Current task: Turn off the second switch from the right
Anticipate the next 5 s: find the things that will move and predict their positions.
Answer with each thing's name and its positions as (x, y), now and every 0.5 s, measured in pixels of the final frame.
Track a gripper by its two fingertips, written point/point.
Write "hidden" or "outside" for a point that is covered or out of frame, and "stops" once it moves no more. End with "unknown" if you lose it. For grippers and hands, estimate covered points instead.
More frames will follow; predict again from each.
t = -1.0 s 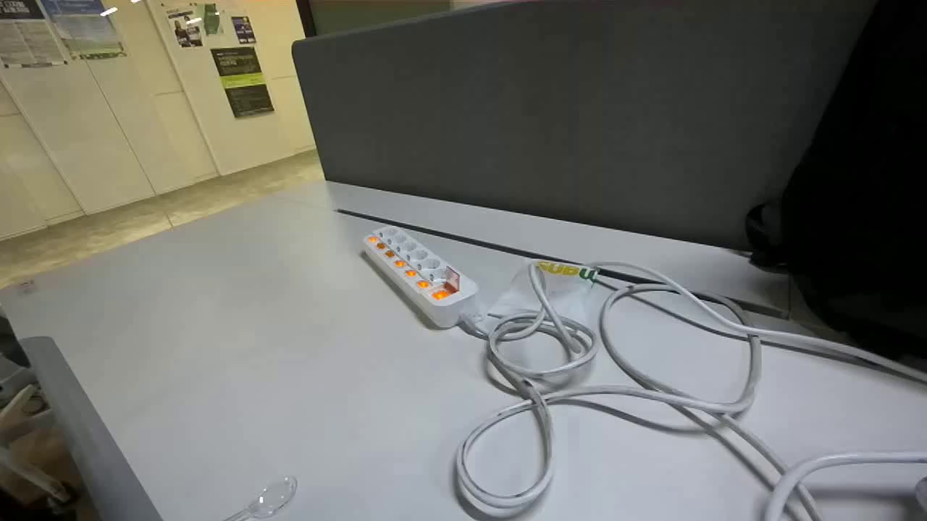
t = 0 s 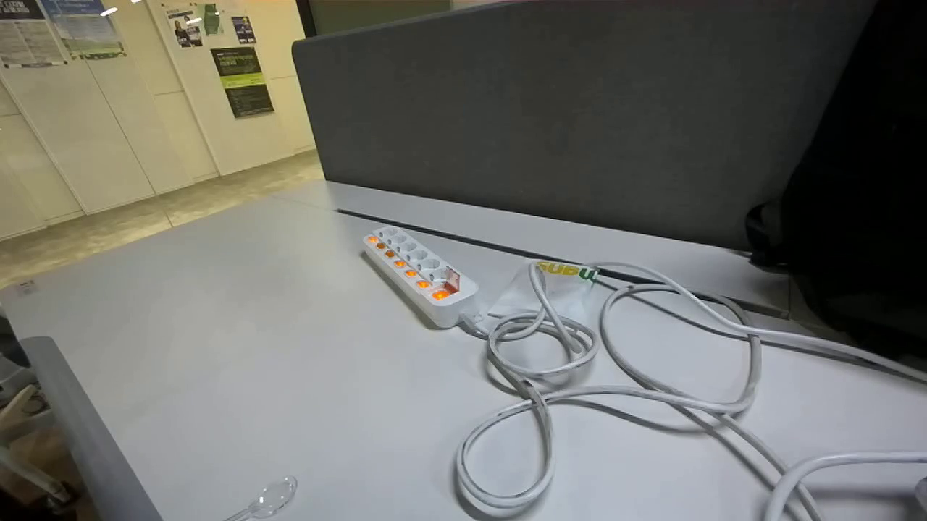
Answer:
black robot gripper: outside outside (426, 39)/(500, 33) (457, 152)/(481, 156) (453, 195)/(462, 198) (421, 218)/(428, 219) (408, 249)/(416, 250) (412, 251)/(419, 251) (417, 258)/(423, 258) (419, 270)/(425, 270) (417, 279)/(424, 279)

